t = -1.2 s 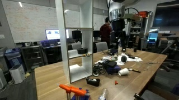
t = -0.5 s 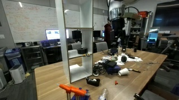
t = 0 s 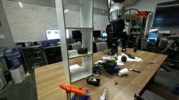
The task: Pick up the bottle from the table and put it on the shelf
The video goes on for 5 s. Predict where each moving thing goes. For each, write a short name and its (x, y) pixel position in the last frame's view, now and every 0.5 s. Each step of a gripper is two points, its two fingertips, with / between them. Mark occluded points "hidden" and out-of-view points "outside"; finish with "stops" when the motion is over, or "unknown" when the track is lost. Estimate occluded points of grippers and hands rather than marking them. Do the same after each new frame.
clear plastic bottle: (103, 96) (103, 96) (103, 96) (103, 96) (103, 96) (103, 96) (103, 96) (103, 96) (103, 96) (103, 92) (104, 78)
gripper: (124, 47)/(116, 49) (125, 53)/(114, 54) (120, 62)/(107, 62) (113, 71)/(101, 69) (113, 82)/(102, 79) (114, 92)/(103, 88) (111, 95)/(101, 92) (110, 99)/(100, 96) outside (104, 94)/(103, 94) (106, 79)/(105, 79)

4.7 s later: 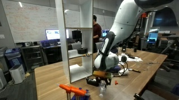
clear plastic bottle: (103, 87) (105, 70) (104, 56) (100, 50) (92, 49) (86, 51) (80, 52) (76, 51) (76, 51) (75, 52) (74, 52)
gripper: (104, 88)/(103, 87) (107, 70)/(106, 70) (105, 57)/(105, 57) (101, 50)/(100, 50) (93, 48)/(93, 48) (87, 50)/(86, 50) (81, 51)/(80, 51) (77, 49)/(77, 49) (77, 49)/(77, 49) (77, 51)/(75, 50) (79, 51)/(72, 49)

